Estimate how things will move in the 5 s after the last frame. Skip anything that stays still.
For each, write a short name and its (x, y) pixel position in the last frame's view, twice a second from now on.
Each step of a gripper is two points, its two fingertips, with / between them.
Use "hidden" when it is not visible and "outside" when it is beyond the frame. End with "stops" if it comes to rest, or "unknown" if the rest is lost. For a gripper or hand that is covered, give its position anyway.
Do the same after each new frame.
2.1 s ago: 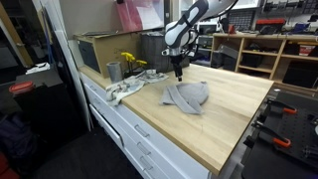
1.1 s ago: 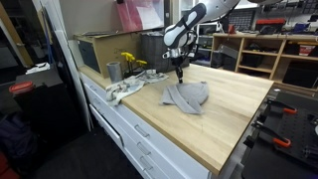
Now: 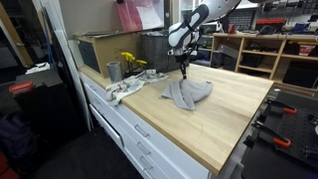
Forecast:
grey cloth: (187, 92) (191, 80) (192, 82) (192, 82) (192, 82) (192, 82) (192, 82) (192, 82) (192, 82) (188, 81) (173, 79)
gripper: (185, 79)/(185, 79) (194, 64)/(194, 64) (192, 58)/(191, 62) (182, 67)/(178, 70) (185, 76)/(180, 78) (185, 77)/(180, 79) (189, 77)/(183, 79) (184, 79)/(177, 80) (181, 80)/(178, 81) (173, 73)/(173, 74) (154, 65)/(154, 65)

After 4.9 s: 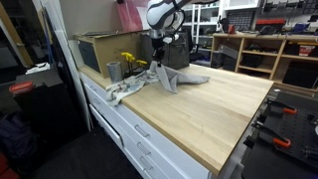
grey cloth: (176, 77) (164, 85) (163, 86) (163, 86) (163, 86) (163, 86) (163, 86) (163, 86) (166, 86) (174, 86) (186, 86)
gripper: (159, 66)/(159, 67) (150, 59)/(150, 61) (166, 52)/(167, 56) (182, 67)/(183, 71) (193, 76)/(194, 80) (194, 80)/(196, 84) (188, 77)/(191, 81) (191, 85)/(193, 86) (197, 83)/(197, 83) (212, 80)/(212, 80) (224, 74)/(226, 74)

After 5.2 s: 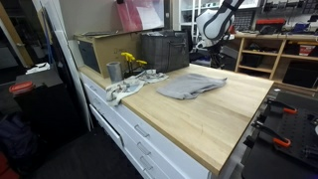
gripper: (219, 67)/(223, 69) (198, 63)/(205, 66) (191, 78)/(198, 81) (194, 89)/(201, 92) (191, 93)/(198, 96) (190, 94)/(196, 97) (192, 94)/(198, 98) (194, 96)/(201, 99) (198, 99)/(205, 102) (195, 88)/(202, 91) (199, 91)/(206, 94)

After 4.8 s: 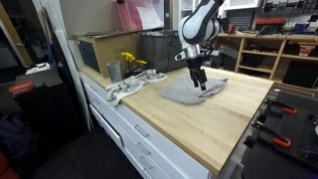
gripper: (196, 87)/(203, 90) (203, 98)/(210, 101) (203, 101)/(210, 104) (200, 99)/(206, 102) (201, 102)/(207, 105) (203, 103)/(205, 104) (203, 100)/(203, 100) (204, 87)/(205, 88) (205, 72)/(209, 73) (200, 61)/(208, 63) (189, 62)/(193, 64)

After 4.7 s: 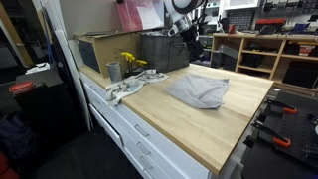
gripper: (196, 59)/(202, 61) (185, 66)/(189, 68) (177, 77)/(180, 80) (172, 82)/(176, 84) (171, 82)/(175, 84) (172, 85)/(175, 87) (173, 85)/(175, 86) (172, 84)/(176, 85) (171, 81)/(176, 83) (171, 83)/(175, 86) (172, 89)/(175, 93)

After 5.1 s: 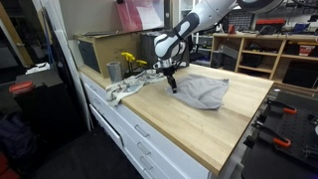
gripper: (173, 91)/(175, 94) (172, 91)/(175, 94) (172, 88)/(174, 92) (172, 93)/(175, 96) (176, 91)/(178, 95) (176, 97)/(179, 100) (169, 101)/(175, 102) (159, 98)/(167, 97) (168, 93)/(175, 95) (169, 98)/(176, 99) (169, 97)/(176, 99)

